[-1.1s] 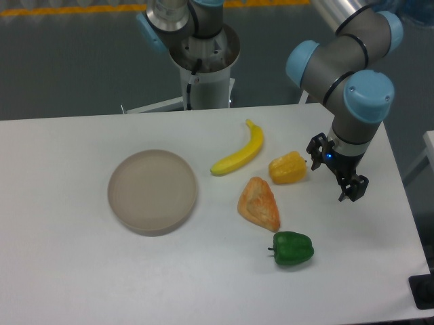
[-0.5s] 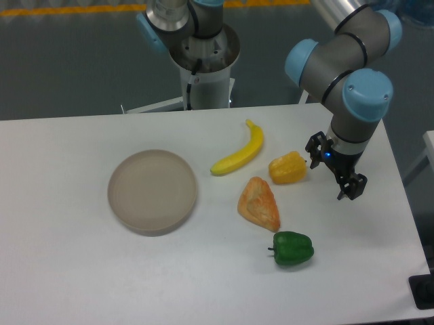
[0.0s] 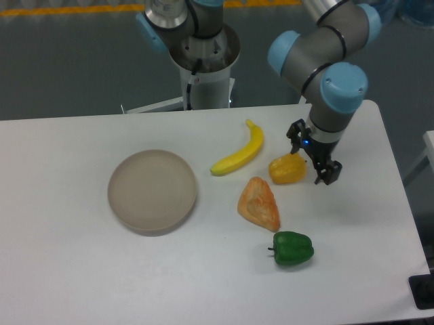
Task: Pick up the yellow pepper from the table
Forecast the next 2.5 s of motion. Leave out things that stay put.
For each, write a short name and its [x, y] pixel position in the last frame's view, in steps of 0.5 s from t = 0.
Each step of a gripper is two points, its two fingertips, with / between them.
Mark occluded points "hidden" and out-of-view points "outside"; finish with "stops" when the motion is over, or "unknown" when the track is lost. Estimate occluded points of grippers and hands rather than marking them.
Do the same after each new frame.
yellow pepper: [288, 168] [288, 168] [288, 168] [295, 167] [305, 167] [312, 179]
robot gripper: [293, 153]/[317, 182] [283, 150]/[304, 179] [277, 152]/[296, 181] [286, 154]/[303, 178] [299, 156]/[313, 175] [304, 169]/[321, 189]

